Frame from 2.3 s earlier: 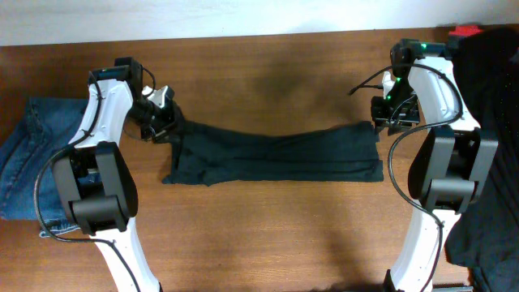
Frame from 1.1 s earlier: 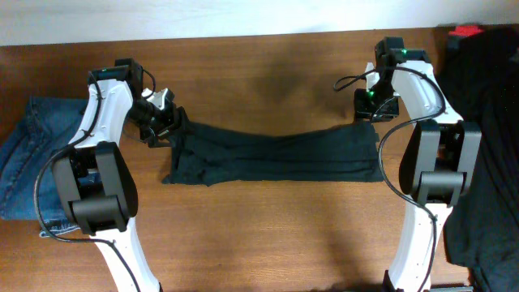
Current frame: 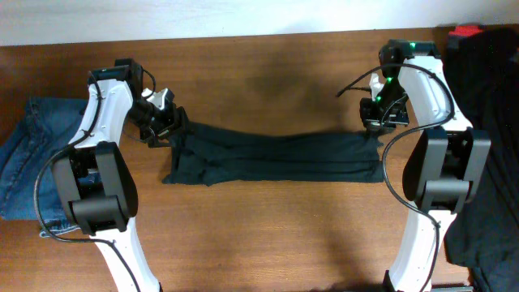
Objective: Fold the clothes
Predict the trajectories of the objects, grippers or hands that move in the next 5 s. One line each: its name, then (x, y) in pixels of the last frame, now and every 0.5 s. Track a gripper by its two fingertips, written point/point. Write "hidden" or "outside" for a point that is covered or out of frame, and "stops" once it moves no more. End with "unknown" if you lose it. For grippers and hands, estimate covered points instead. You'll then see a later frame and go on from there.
dark green-black shirt: (272, 157) (272, 157) (272, 157) (272, 157) (272, 157) (272, 157) (272, 157) (272, 157) (272, 157) (284, 154) (292, 152)
robot's left gripper: (174, 142)/(194, 131) (174, 143)/(193, 132) (174, 143)/(193, 133) (174, 143)/(193, 133) (174, 143)/(193, 133) (173, 144)/(193, 133) (173, 144)/(193, 134) (173, 144)/(193, 134) (173, 144)/(193, 134) (172, 138)/(191, 129) (168, 127)/(189, 118)
robot's right gripper: (368, 135)/(371, 136) (367, 139)/(384, 140) (364, 135)/(378, 135) (366, 136)/(371, 136) (368, 156)/(369, 156) (373, 165)/(381, 165) (376, 154)/(385, 156) (364, 152)/(389, 165) (362, 157)/(373, 162) (384, 153)/(384, 153) (366, 130)/(366, 130)

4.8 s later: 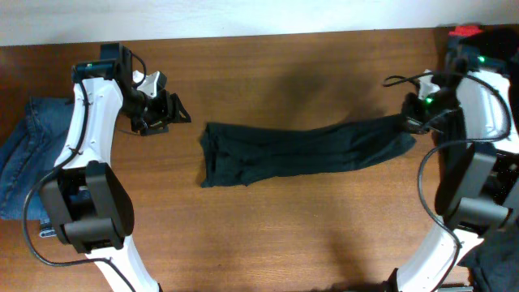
dark green-black shirt: (302, 151) (277, 152) stops
robot's left gripper: (168, 127)/(189, 118) (168, 127)/(189, 118) (168, 127)/(189, 118) (168, 127)/(189, 118) (168, 128)/(189, 119) (168, 128)/(189, 119) (168, 128)/(189, 119) (168, 128)/(189, 119) (168, 128)/(189, 119) (179, 134)/(211, 123) (194, 163)/(224, 154)
robot's right gripper: (396, 129)/(396, 129) (325, 136)/(325, 136) (307, 145)/(307, 145) (306, 145)/(316, 143) (291, 148)/(303, 144) (319, 153)/(332, 149) (333, 145)/(345, 142) (320, 141)/(332, 138) (298, 129)/(308, 127) (339, 99)/(355, 97) (346, 102)/(362, 100)

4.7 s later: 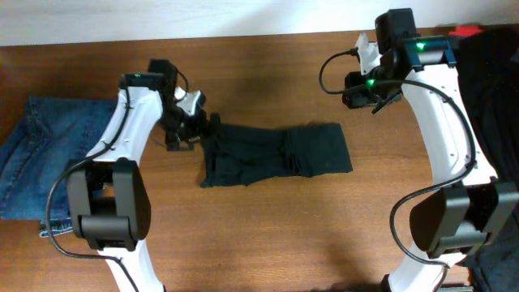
dark green-black shirt: (275, 152) (275, 152) (264, 151) (245, 151) (226, 151) (232, 157) (239, 161) stops
robot's left gripper: (193, 147)/(225, 139) (200, 169)/(229, 159) (225, 160)/(231, 158) (189, 151)/(189, 151) (168, 131)/(168, 131) (250, 160)/(271, 166) (217, 138)/(243, 141) (123, 123)/(151, 109) (115, 126)/(143, 110) stops
robot's right gripper: (345, 100)/(361, 99) (346, 102)/(362, 100) (346, 103)/(362, 102) (347, 104)/(363, 103) (347, 105)/(363, 104) (347, 107)/(363, 105) (340, 116)/(356, 112) (268, 142)/(282, 127) (222, 173)/(235, 153) (216, 166)/(234, 149) (208, 171)/(228, 154)

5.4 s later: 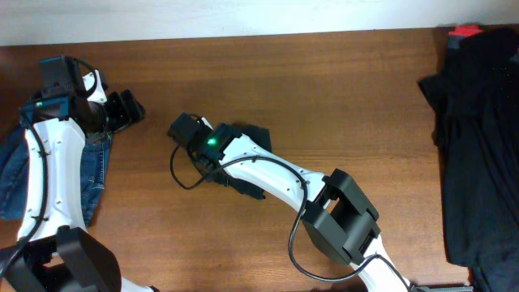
dark green-black shirt: (238, 160) (239, 157) (242, 152) (243, 151) (243, 152) (242, 152) (242, 152) (243, 150) (246, 145) (247, 139) (243, 135)
robot's left gripper: (114, 126)/(143, 109) (114, 126)/(143, 109) (114, 126)/(143, 109) (115, 126)/(143, 110) (138, 123)/(168, 112) (178, 133)/(206, 127) (197, 135)/(223, 133) (197, 136)/(223, 134) (195, 137)/(221, 136) (193, 177)/(213, 174) (183, 136)/(213, 137)
robot's right gripper: (212, 164)/(226, 153) (217, 163)/(224, 157) (234, 128)/(235, 127) (274, 111)/(297, 105) (257, 150)/(276, 142) (258, 169)/(277, 161) (252, 170)/(267, 165) (265, 174)/(265, 174) (279, 167)/(285, 166) (269, 138)/(294, 130) (269, 106)/(303, 93)

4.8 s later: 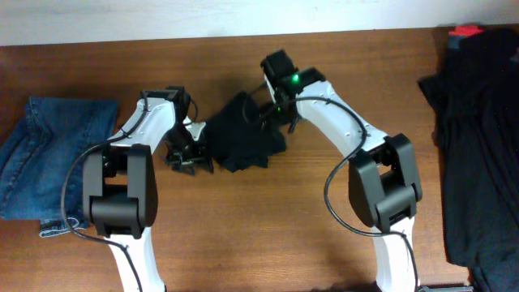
dark green-black shirt: (243, 135) (242, 135) (245, 136) (255, 140) (255, 140) (254, 140) (253, 140) (253, 140) (253, 140) (254, 141) (255, 144)
robot's left gripper: (193, 170)/(210, 168) (188, 103)/(217, 114) (212, 139)/(234, 143) (224, 151)/(236, 153) (217, 150)/(241, 151) (216, 147)/(241, 148) (221, 146)/(245, 146) (224, 147)/(247, 146) (224, 147)/(247, 146) (225, 147)/(247, 147) (240, 158)/(240, 158)
robot's right gripper: (268, 120)/(300, 108) (272, 108)/(309, 93) (272, 110)/(308, 96) (272, 111)/(309, 97) (272, 112)/(308, 98) (275, 137)/(294, 130) (275, 161)/(294, 154) (276, 165)/(296, 157) (267, 144)/(288, 136) (265, 153)/(286, 145) (265, 153)/(286, 145)

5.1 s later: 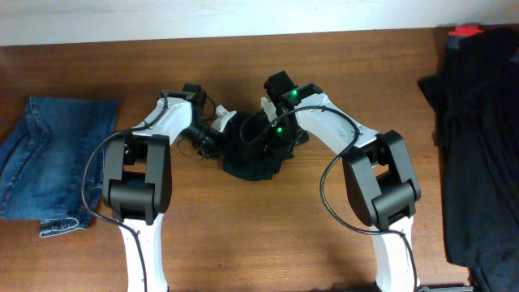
dark green-black shirt: (255, 145) (210, 140) (127, 123) (91, 119) (71, 125) (56, 141) (53, 144) (52, 145) (51, 147) stops
robot's left gripper: (239, 158)/(240, 158) (187, 149)/(189, 149) (104, 121)/(106, 122) (59, 121)/(62, 121) (34, 134)/(37, 134) (6, 161)/(17, 156) (4, 163)/(43, 142) (72, 121)/(110, 117) (96, 118)/(123, 121) (66, 114)/(100, 118) (63, 123)/(95, 128)
robot's right gripper: (265, 153)/(286, 145) (277, 117)/(304, 109) (287, 104)/(315, 95) stops

